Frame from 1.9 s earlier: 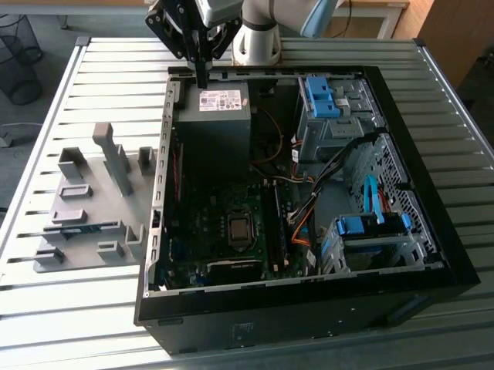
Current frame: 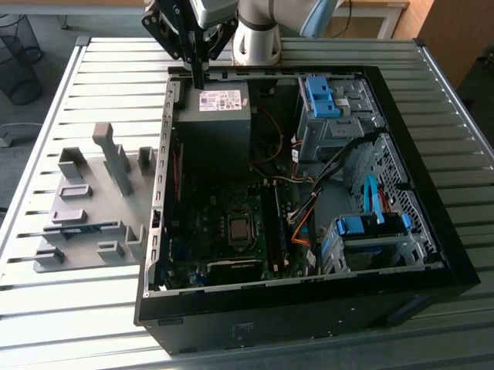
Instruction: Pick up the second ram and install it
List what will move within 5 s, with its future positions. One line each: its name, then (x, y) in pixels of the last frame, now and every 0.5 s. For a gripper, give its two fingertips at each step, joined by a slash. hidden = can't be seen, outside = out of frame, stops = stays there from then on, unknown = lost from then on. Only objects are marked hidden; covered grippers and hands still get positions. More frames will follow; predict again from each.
robot gripper: (196, 89)/(201, 89) (194, 89)/(200, 89) (193, 89)/(198, 89) (191, 89)/(197, 89) (189, 89)/(194, 89) (186, 89)/(191, 89) (184, 90)/(189, 90) (182, 90)/(187, 90) (180, 90)/(185, 90) stops

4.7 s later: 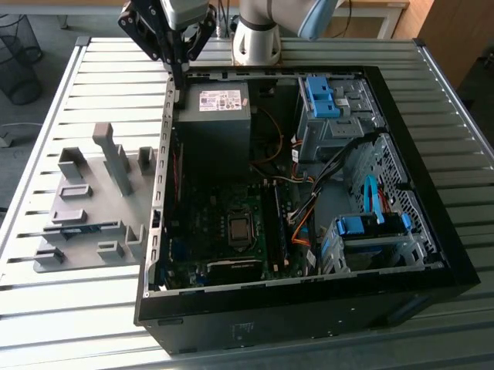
robot gripper: (178, 90)/(183, 90) (176, 90)/(182, 90) (175, 90)/(181, 90) (174, 90)/(179, 90) (172, 90)/(178, 90) (171, 91)/(176, 91) (169, 91)/(174, 91) (167, 91)/(172, 91) (165, 91)/(170, 91) (163, 92)/(168, 92) (160, 97)/(166, 97)

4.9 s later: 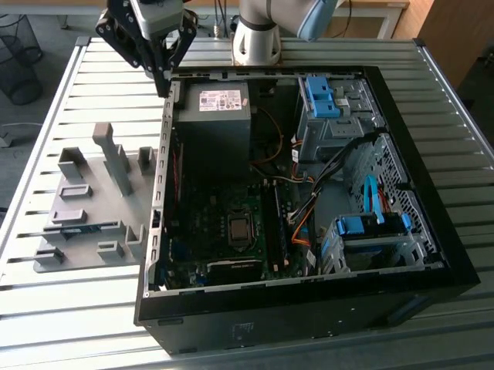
robot gripper: (161, 97)/(166, 97) (160, 98)/(165, 98) (159, 99)/(165, 99) (158, 99)/(163, 99) (156, 99)/(161, 99) (154, 99)/(159, 99) (152, 99)/(157, 99) (150, 99)/(155, 99) (148, 99)/(153, 99) (146, 99)/(151, 99) (143, 99)/(149, 99)

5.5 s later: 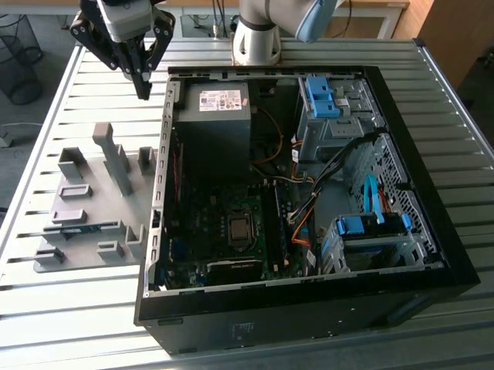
robot gripper: (141, 99)/(147, 99) (137, 99)/(143, 99) (133, 100)/(139, 100) (129, 100)/(134, 101) (124, 101)/(129, 101) (120, 101)/(125, 102) (116, 101)/(122, 102) (113, 102)/(118, 102) (109, 102)/(115, 102) (107, 102)/(113, 102) (105, 102)/(111, 103)

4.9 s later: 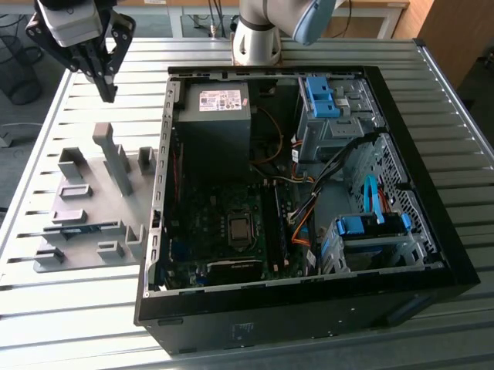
robot gripper: (106, 102)/(111, 103) (103, 102)/(108, 103) (100, 102)/(106, 103) (98, 102)/(103, 103) (97, 102)/(103, 103) (92, 104)/(98, 105) (84, 108)/(89, 109) (75, 112)/(81, 113) (66, 116)/(72, 117) (59, 119)/(66, 120) (59, 119)/(65, 120)

